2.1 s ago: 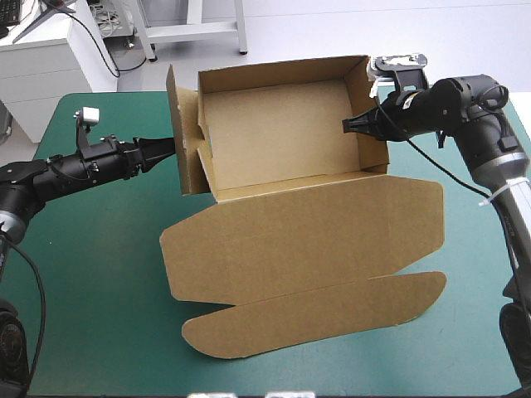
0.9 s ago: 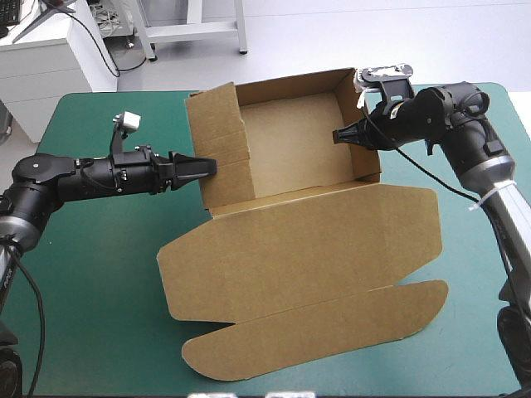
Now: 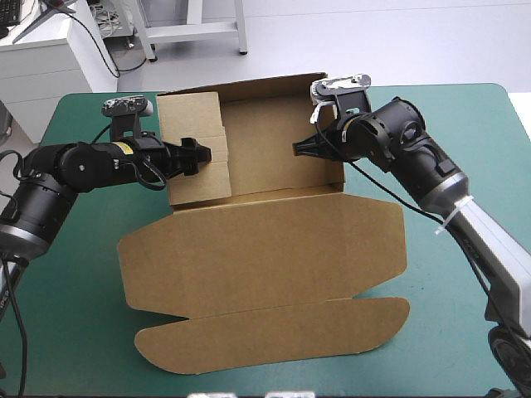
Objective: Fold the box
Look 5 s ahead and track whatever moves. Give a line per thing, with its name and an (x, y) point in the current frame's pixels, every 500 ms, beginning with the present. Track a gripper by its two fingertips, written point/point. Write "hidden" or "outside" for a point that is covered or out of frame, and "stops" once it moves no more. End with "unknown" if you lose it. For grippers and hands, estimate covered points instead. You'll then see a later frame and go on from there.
brown cardboard box: (261, 226) (262, 228) (267, 229) (277, 235) (282, 253) (285, 261) stops
left gripper: (207, 155)/(189, 159) (207, 156)/(187, 159) (189, 161)/(179, 162) (201, 163)/(195, 163) (215, 182)/(209, 182) (225, 181)/(214, 180) (231, 167)/(212, 164) (238, 153)/(211, 148) (191, 187)/(168, 169) (119, 299)/(106, 251) (113, 357)/(99, 305)
right gripper: (323, 153)/(330, 153) (323, 153)/(330, 153) (329, 156)/(336, 155) (347, 162)/(354, 162) (347, 181)/(354, 181) (344, 186)/(357, 185) (339, 181)/(364, 179) (335, 175)/(371, 172) (343, 167)/(380, 164) (348, 177)/(384, 177) (339, 188)/(375, 187)

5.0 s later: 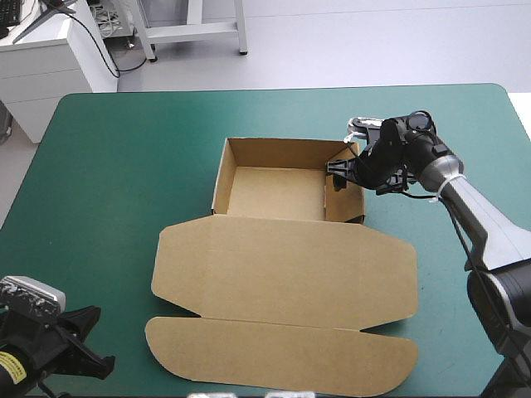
brown cardboard box: (285, 264) (285, 264) (286, 266) (323, 232) (432, 202) (477, 224) (480, 227) stops
left gripper: (113, 362)/(100, 309) (134, 359)/(121, 310) (137, 359)/(126, 311) (138, 359)/(127, 310) (138, 356)/(127, 307) (138, 355)/(127, 305) (139, 356)/(129, 306) (141, 358)/(132, 308) (142, 363)/(134, 307) stops
right gripper: (338, 189)/(374, 187) (347, 194)/(364, 192) (350, 195)/(359, 194) (386, 157)/(392, 157) (502, 133)/(509, 134) outside outside (417, 182)/(456, 170) (412, 279)/(436, 241) (415, 342)/(439, 285) (421, 356)/(450, 294)

